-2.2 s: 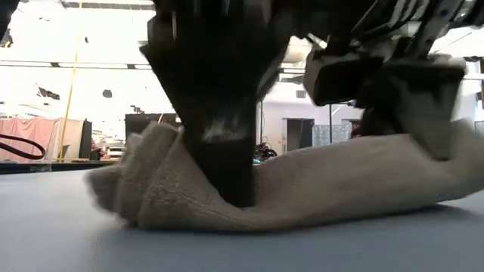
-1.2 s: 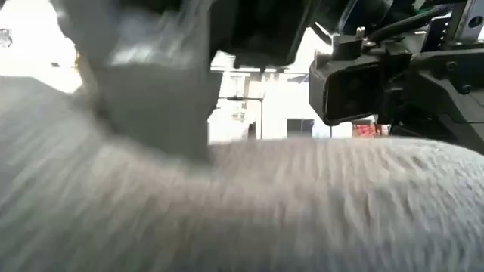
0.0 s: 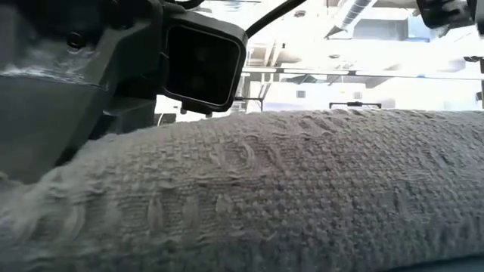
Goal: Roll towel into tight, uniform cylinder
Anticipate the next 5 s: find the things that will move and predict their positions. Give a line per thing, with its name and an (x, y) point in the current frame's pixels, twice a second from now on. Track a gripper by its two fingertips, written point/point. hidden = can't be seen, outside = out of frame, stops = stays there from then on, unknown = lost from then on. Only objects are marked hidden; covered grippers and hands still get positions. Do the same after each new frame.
rolled beige woven towel: (246, 195) (246, 196) (243, 198) (235, 189) (228, 182) (227, 181) (227, 181) (233, 193) (234, 198) (225, 176) (221, 180)
left gripper: (11, 200)/(38, 189) (11, 200)/(38, 189) (14, 187)/(43, 178) (45, 147)/(75, 151) (44, 50)/(83, 54) outside (45, 0)/(113, 85) (15, 175)/(110, 153) (68, 231)/(113, 182) (72, 162)/(110, 143) (23, 154)/(47, 152)
right gripper: (482, 49)/(482, 38) (482, 136)/(442, 121) (465, 193)/(424, 156) (454, 213)/(416, 170) (445, 205)/(409, 168) (437, 197)/(399, 166) (436, 196)/(397, 166) (432, 195)/(395, 166) (429, 191)/(391, 166) (435, 187)/(396, 166) (424, 114)/(368, 130)

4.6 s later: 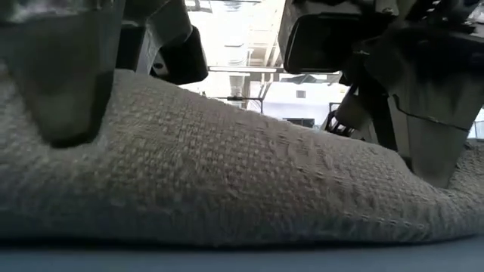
rolled beige woven towel: (223, 170) (220, 183) (218, 185) (216, 186) (216, 188) (215, 189) (209, 184) (196, 176) (190, 171) (195, 184) (197, 188)
left gripper: (70, 144)/(110, 132) (12, 156)/(31, 157) (0, 161)/(10, 164) (0, 165)/(3, 166) (0, 165)/(0, 165) (0, 153)/(5, 159) (3, 110)/(34, 137) (19, 18)/(89, 83) (72, 59)/(59, 60) (17, 160)/(34, 150) (8, 200)/(44, 177)
right gripper: (437, 187)/(397, 166) (421, 95)/(361, 121) (403, 114)/(341, 121) (385, 159)/(324, 132) (385, 191)/(334, 150) (374, 194)/(350, 162) (367, 189)/(341, 162) (348, 181)/(328, 162) (339, 178)/(322, 162) stops

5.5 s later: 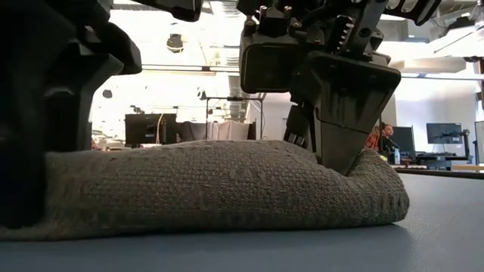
rolled beige woven towel: (197, 188) (185, 187) (172, 189) (157, 187) (143, 173) (135, 169) (130, 167) (131, 168) (134, 170) (136, 172) (136, 176)
left gripper: (19, 223)/(60, 181) (7, 183)/(23, 167) (0, 159)/(0, 159) outside outside outside (0, 144)/(0, 144) (0, 149)/(0, 149) (0, 157)/(0, 157) (0, 163)/(0, 163) (0, 166)/(0, 166)
right gripper: (336, 177)/(319, 162) (325, 173)/(311, 160) (329, 167)/(308, 157) (295, 151)/(274, 147) (174, 121)/(184, 128) (175, 131)/(178, 135) (206, 151)/(194, 148) (218, 130)/(212, 124) (225, 98)/(231, 91) (233, 89)/(245, 77) (246, 170)/(239, 142)

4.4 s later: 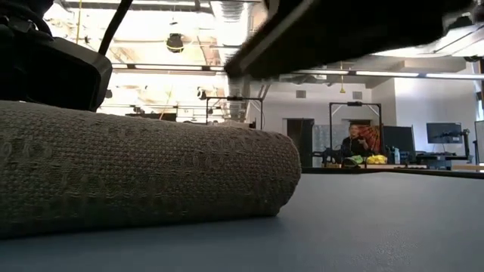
rolled beige woven towel: (136, 172) (136, 175) (134, 177) (131, 177) (129, 176) (132, 178) (123, 177) (112, 175) (104, 173) (98, 173) (91, 168)
left gripper: (0, 162)/(0, 162) (0, 165)/(0, 165) (0, 161)/(0, 161) (0, 138)/(0, 141) (23, 116)/(32, 125) (54, 144)/(76, 147) (44, 147)/(63, 150) (36, 150)/(54, 154) (28, 151)/(47, 155) (26, 151)/(45, 155) (30, 97)/(42, 91)
right gripper: (231, 73)/(246, 64) (243, 154)/(240, 129) (241, 187)/(238, 158) (232, 186)/(235, 160) (230, 179)/(234, 159) (231, 171)/(238, 159) (215, 158)/(224, 159) (192, 147)/(208, 157) (175, 140)/(195, 155) (166, 157)/(180, 160) (170, 159)/(181, 162)

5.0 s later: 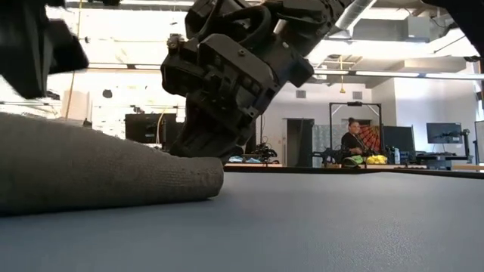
left gripper: (30, 97)/(42, 91) (16, 93)/(23, 87) (3, 90)/(4, 84) (0, 94)/(0, 92) (0, 98)/(0, 98) outside outside outside outside outside outside
right gripper: (170, 159)/(181, 162) (169, 159)/(181, 162) (168, 159)/(180, 162) (168, 159)/(180, 162) (168, 159)/(180, 162) (168, 159)/(180, 162) (170, 158)/(182, 161) (174, 157)/(185, 160) (219, 175)/(216, 155) (225, 89)/(222, 76) (204, 139)/(183, 110)

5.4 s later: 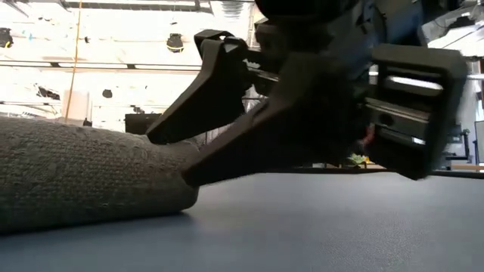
rolled beige woven towel: (85, 175) (72, 182) (102, 178) (117, 140) (87, 181) (76, 175) (72, 171) (72, 171) (72, 171) (78, 178) (83, 184)
left gripper: outside outside outside outside outside outside outside (32, 71)/(39, 66) (40, 129)/(50, 127) (34, 157)/(46, 155) (29, 168)/(42, 165)
right gripper: (186, 179)/(151, 138) (151, 199)/(150, 165) (239, 184)/(225, 155) (246, 113)/(227, 102) (168, 165)/(174, 170) (151, 169)/(160, 172) (151, 169)/(160, 172) (151, 169)/(160, 172) (151, 169)/(160, 172) (155, 161)/(165, 171) (157, 156)/(168, 170)

